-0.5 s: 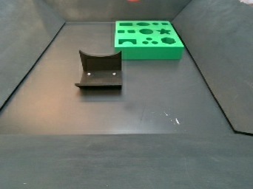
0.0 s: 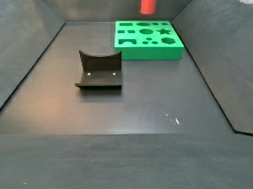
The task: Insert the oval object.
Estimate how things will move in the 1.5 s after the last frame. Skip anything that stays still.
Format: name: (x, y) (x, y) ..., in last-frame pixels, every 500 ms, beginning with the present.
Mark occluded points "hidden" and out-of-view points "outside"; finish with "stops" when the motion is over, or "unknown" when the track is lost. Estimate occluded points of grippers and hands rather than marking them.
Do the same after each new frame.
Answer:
red oval peg: (148, 7) (146, 10) (145, 12) (145, 13)

